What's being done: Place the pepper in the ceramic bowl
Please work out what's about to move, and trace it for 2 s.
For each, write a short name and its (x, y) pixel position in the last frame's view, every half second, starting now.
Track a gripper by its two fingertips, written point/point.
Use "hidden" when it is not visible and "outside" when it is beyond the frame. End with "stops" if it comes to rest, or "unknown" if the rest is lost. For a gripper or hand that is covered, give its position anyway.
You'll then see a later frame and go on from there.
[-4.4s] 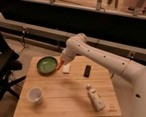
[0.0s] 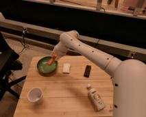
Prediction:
red pepper: (52, 60) (49, 58) (47, 57) (47, 58) (47, 59)
robot's right gripper: (56, 59)/(54, 58) (53, 57)/(51, 56) (50, 56)/(48, 55) (56, 60)/(48, 54) (55, 61)/(45, 53)

